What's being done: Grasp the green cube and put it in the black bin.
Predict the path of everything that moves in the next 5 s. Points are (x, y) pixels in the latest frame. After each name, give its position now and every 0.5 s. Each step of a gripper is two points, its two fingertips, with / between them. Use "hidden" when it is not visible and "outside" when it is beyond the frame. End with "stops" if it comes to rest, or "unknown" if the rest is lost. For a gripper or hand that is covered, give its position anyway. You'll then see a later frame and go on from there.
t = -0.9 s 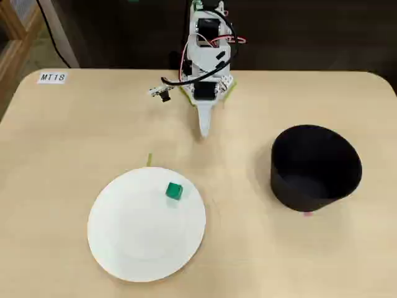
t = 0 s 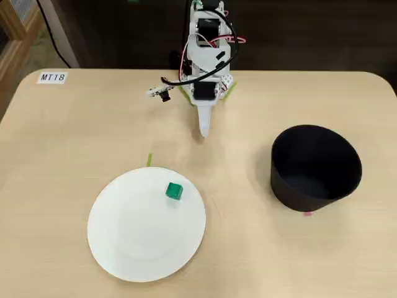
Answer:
green cube: (174, 191) (174, 191) (174, 191) (174, 191) (174, 191) (174, 191) (174, 195) (175, 198) (222, 175) (300, 135) (314, 146)
white plate: (146, 224) (146, 224) (146, 224) (146, 224) (146, 224) (146, 224) (142, 220) stops
white robot gripper: (205, 137)/(205, 135) (180, 137)/(180, 135) (167, 154)/(168, 151) (163, 182)/(164, 178) (160, 205)/(163, 199) (163, 210)/(171, 192) (167, 208)/(175, 192) (172, 209)/(177, 194) (225, 184)/(221, 171) (311, 142)/(294, 132) (326, 151)/(307, 144)

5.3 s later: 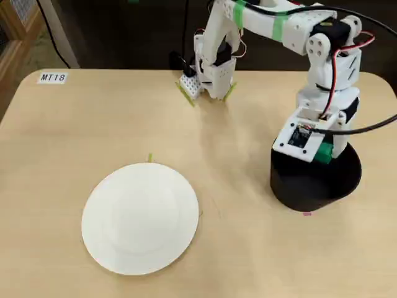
green cube: (323, 153) (315, 166) stops
white robot gripper: (335, 157)/(315, 151) (359, 165)/(314, 152) (291, 151)/(287, 149) (180, 115)/(181, 113) (216, 131)/(215, 129) (211, 139)/(211, 136) stops

